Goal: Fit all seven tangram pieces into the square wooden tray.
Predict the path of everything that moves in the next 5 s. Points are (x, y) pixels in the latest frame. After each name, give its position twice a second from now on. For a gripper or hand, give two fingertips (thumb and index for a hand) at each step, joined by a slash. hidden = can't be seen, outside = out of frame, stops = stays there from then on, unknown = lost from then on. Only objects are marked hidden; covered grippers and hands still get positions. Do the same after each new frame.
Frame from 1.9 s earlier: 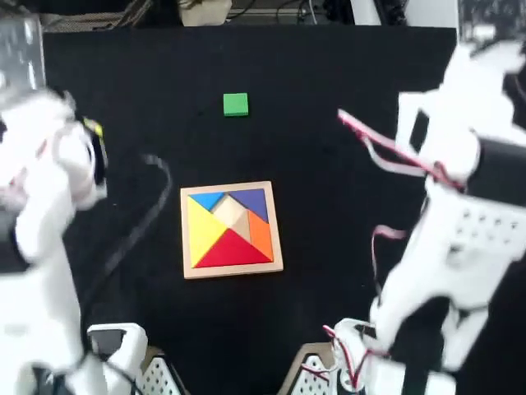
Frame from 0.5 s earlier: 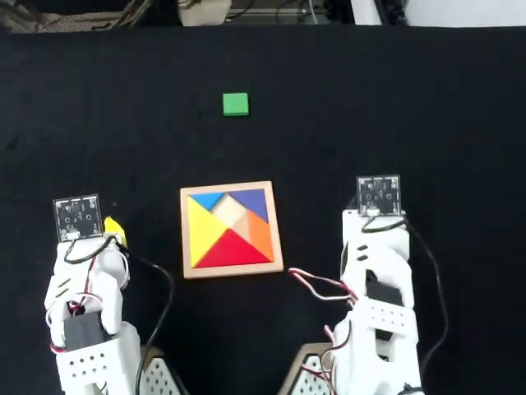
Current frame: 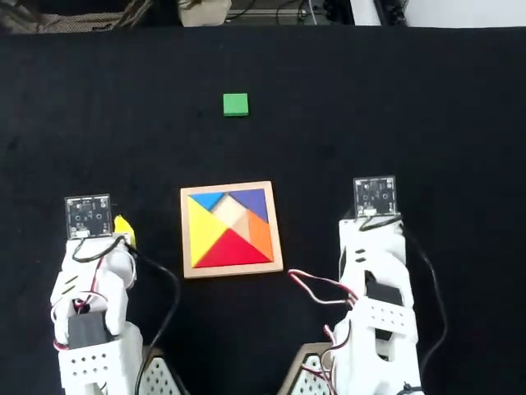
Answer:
green square tangram piece: (236, 105) (236, 105) (218, 119) (148, 174) stops
left gripper: (100, 216)/(119, 215) (145, 230)/(161, 233) (149, 230)/(165, 234) (146, 230)/(162, 233) (129, 231)/(146, 232) (105, 234)/(123, 233) (100, 237)/(118, 235) (100, 240)/(118, 239) (90, 209)/(111, 206) (107, 183)/(139, 194) (123, 165)/(159, 184)
right gripper: (353, 206)/(369, 205) (349, 221)/(366, 219) (349, 221)/(366, 219) (349, 221)/(366, 219) (349, 221)/(366, 219) (349, 221)/(366, 219) (349, 221)/(366, 220) (349, 221)/(366, 220) (334, 221)/(351, 217) (326, 221)/(343, 217) (322, 221)/(339, 217)
human hand: outside (346, 116)/(326, 101) (294, 95)/(275, 72) (407, 75)/(385, 52) outside outside outside outside outside outside outside

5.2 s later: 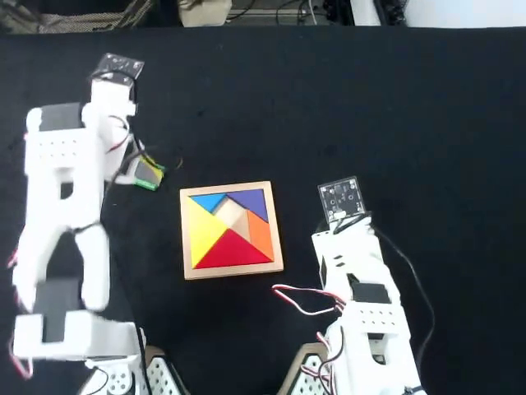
green square tangram piece: (148, 174) (148, 174) (148, 174) (149, 175) (151, 175) (152, 175) (153, 174) (153, 165) (178, 174) (219, 204) (224, 209)
left gripper: (123, 159)/(164, 174) (130, 171)/(168, 191) (132, 171)/(169, 189) (133, 171)/(168, 188) (134, 177)/(161, 198) (136, 174)/(164, 190) (137, 171)/(168, 183) (139, 160)/(170, 171) (165, 168)/(194, 182) (207, 196)/(234, 215) (212, 200)/(239, 220)

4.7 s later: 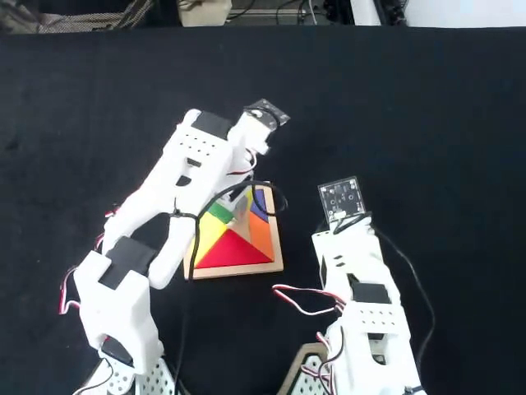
left gripper: (211, 199)/(238, 219) (212, 201)/(239, 221) (213, 200)/(246, 219) (197, 177)/(230, 193) (181, 153)/(213, 167) (164, 130)/(197, 142) (90, 168)/(126, 168) (60, 157)/(93, 150) (83, 154)/(110, 147) (105, 179)/(129, 174) (131, 254)/(149, 258)
right gripper: (323, 221)/(339, 217) (323, 221)/(339, 217) (321, 228)/(337, 222) (321, 228)/(337, 222) (321, 228)/(337, 222) (321, 228)/(337, 222) (355, 170)/(392, 167) (366, 163)/(413, 159) (345, 166)/(395, 162) (348, 190)/(384, 194) (339, 253)/(358, 252)

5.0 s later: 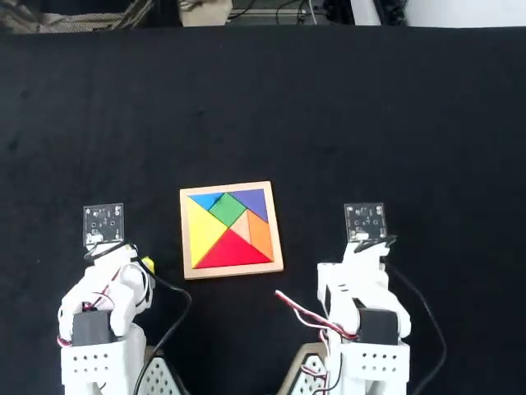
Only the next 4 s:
right gripper: (339, 253)/(358, 252) (337, 254)/(357, 253) (311, 261)/(330, 255) stops

